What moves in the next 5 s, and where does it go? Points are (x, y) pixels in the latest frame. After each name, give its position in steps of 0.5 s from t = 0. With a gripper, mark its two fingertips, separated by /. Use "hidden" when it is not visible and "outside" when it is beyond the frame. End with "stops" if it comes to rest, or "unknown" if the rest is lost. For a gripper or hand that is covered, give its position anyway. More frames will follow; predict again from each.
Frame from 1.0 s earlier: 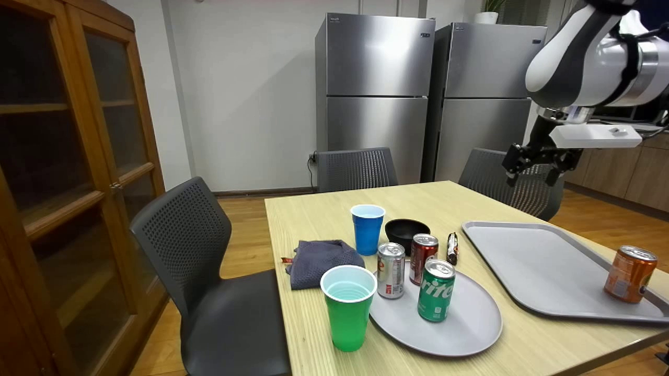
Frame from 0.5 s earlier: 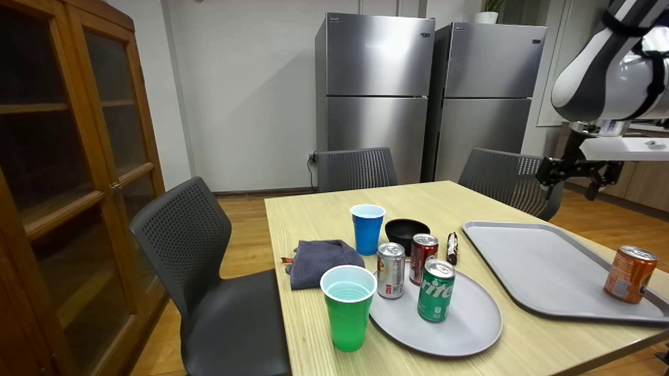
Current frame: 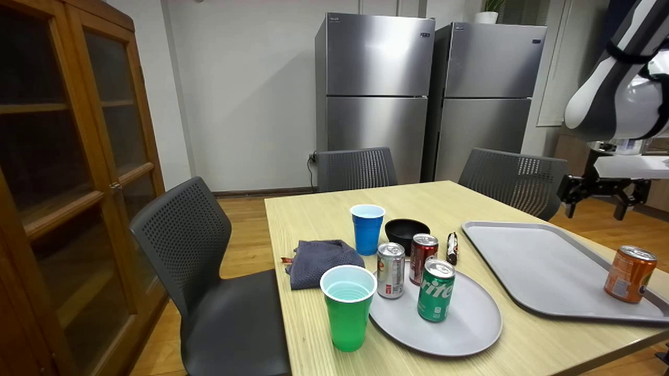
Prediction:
orange soda can: (630, 275) (630, 275) (630, 275) (630, 275) (630, 275) (627, 272) (623, 269) (602, 255) (557, 233) (521, 233) (492, 241)
gripper: (616, 217)/(571, 217) (635, 237)/(587, 235) (644, 254)/(593, 252) (659, 262)/(604, 258) (662, 269)/(605, 264) (658, 274)/(601, 269) (649, 277)/(609, 272) (622, 257)/(585, 253) (574, 237)/(542, 234) (535, 235)/(506, 235) (506, 242)/(479, 244)

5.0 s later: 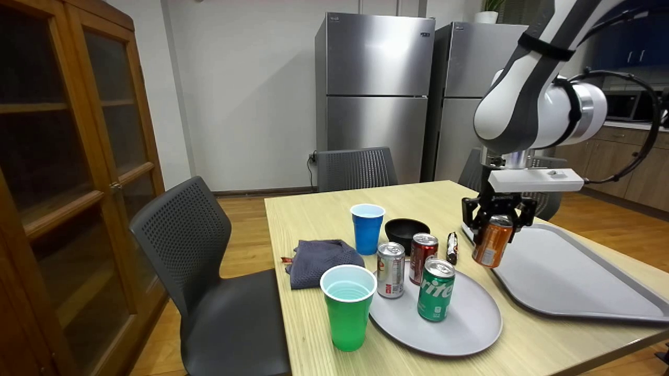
orange soda can: (492, 241) (475, 251) (474, 261) (473, 268) (471, 277) (472, 280) (473, 285) stops
gripper: (506, 242)/(479, 244) (487, 250)/(462, 254) (484, 259)/(461, 266) (484, 265)/(462, 273) (481, 273)/(461, 282) (482, 276)/(461, 285) (483, 277)/(461, 286) (481, 262)/(451, 274) (475, 238)/(445, 247) (470, 203)/(439, 207) (471, 175)/(440, 176)

